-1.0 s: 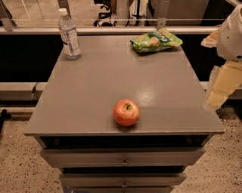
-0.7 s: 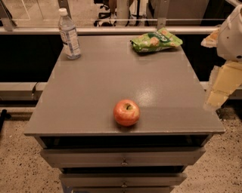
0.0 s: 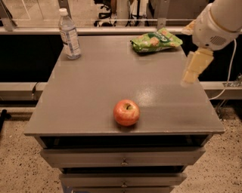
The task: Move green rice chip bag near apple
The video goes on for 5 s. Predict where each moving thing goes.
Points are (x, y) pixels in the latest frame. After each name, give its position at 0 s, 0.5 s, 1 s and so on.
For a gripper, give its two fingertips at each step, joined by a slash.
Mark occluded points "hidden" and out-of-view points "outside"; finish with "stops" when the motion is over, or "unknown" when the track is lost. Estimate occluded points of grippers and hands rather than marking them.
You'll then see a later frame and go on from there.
green rice chip bag: (156, 41) (156, 41) (156, 41) (156, 41) (156, 41) (156, 41) (156, 42) (156, 43) (156, 44) (159, 49) (160, 63)
robot gripper with yellow fingers: (185, 84)/(182, 32) (170, 69)/(170, 21) (161, 60)/(162, 15) (154, 54)/(160, 14) (149, 53)/(158, 17) (146, 55)/(155, 21) (144, 53)/(152, 28) (145, 47)/(149, 33) (146, 38)/(146, 34) (148, 41)/(148, 38) (149, 56)/(149, 51)

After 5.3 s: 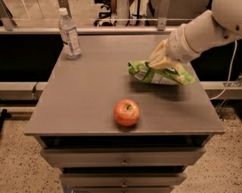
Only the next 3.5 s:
green rice chip bag: (160, 73) (163, 84) (163, 89) (162, 92) (161, 93) (161, 93) (161, 92) (160, 90)
robot gripper with yellow fingers: (149, 66)/(149, 60) (151, 78)/(150, 73) (150, 85)/(149, 80) (150, 91)/(149, 86) (149, 94)/(148, 89) (152, 98)/(150, 84) (163, 107)/(157, 66) (176, 107)/(171, 49)

